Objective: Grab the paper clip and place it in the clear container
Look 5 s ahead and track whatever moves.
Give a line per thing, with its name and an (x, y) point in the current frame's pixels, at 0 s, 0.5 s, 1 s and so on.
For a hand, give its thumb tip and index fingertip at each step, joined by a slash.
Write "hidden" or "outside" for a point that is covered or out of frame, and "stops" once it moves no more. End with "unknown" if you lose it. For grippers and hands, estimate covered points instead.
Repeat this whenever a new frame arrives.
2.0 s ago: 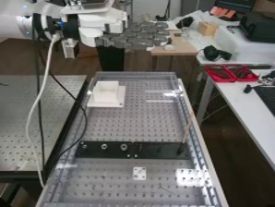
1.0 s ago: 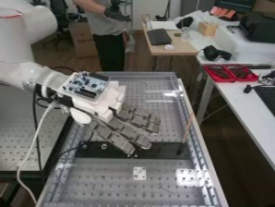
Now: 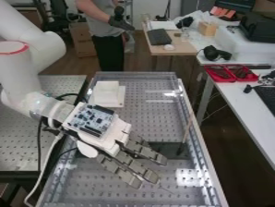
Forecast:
white and grey robot hand: (134, 144)/(152, 153) (135, 153)/(148, 158) (137, 161)/(148, 165) (140, 164)/(150, 168) (141, 164)/(151, 166) (141, 166)/(150, 170) (141, 167)/(150, 170) (141, 168)/(149, 171) (141, 168)/(149, 172) stops
human hand in black glove on the left: (128, 25)/(134, 28) (130, 28)/(135, 32) (131, 31)/(135, 35) (132, 31)/(137, 35) (132, 33)/(137, 36) (131, 34)/(136, 37) (131, 35)/(136, 38) stops

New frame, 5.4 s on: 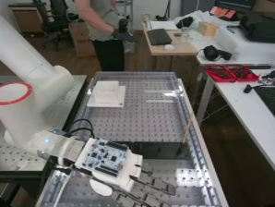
white and grey robot hand: (140, 170)/(147, 173) (140, 170)/(147, 173) (141, 168)/(150, 170) (141, 168)/(148, 170) (140, 168)/(148, 170) (140, 167)/(147, 170) (140, 166)/(147, 168) (142, 161)/(148, 163) (143, 157)/(150, 158) (145, 152)/(151, 153) (141, 154)/(148, 155)

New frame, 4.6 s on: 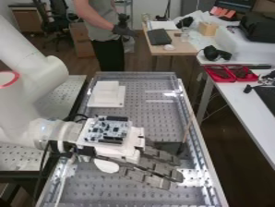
white and grey robot hand: (145, 151)/(152, 151) (140, 155)/(147, 156) (137, 156)/(144, 157) (139, 158)/(145, 159) (140, 161)/(146, 161) (140, 163)/(147, 164) (141, 165)/(148, 166) (142, 166)/(148, 167) (143, 162)/(150, 163) (143, 125)/(150, 125) (145, 89)/(152, 89)
human hand in black glove on the left: (132, 31)/(137, 35) (130, 34)/(135, 37) (131, 35)/(136, 38) (131, 37)/(136, 40) (131, 38)/(136, 41) (132, 38)/(137, 41) (132, 39)/(137, 42) (133, 39)/(138, 42) (133, 33)/(139, 35) (131, 17)/(137, 19) (132, 13)/(138, 15)

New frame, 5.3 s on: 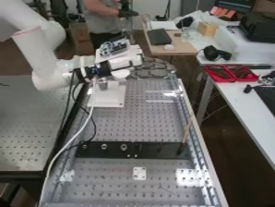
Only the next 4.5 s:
white and grey robot hand: (147, 68)/(154, 68) (155, 71)/(161, 71) (159, 76)/(165, 77) (160, 79)/(172, 77) (162, 75)/(178, 74) (158, 58)/(177, 59) (140, 46)/(160, 52) (141, 38)/(163, 45) (141, 35)/(163, 41) (140, 21)/(162, 26)
human hand in black glove on the left: (133, 12)/(138, 14) (136, 16)/(141, 18) (138, 19)/(143, 21) (138, 19)/(144, 21) (136, 12)/(142, 14) (131, 1)/(137, 4) outside outside outside outside
human hand, bare on the right: outside (128, 37)/(126, 42) (128, 37)/(127, 42) (128, 37)/(127, 42) (139, 36)/(142, 39) (152, 38)/(159, 37) (151, 39)/(160, 37) (151, 37)/(159, 35) outside outside

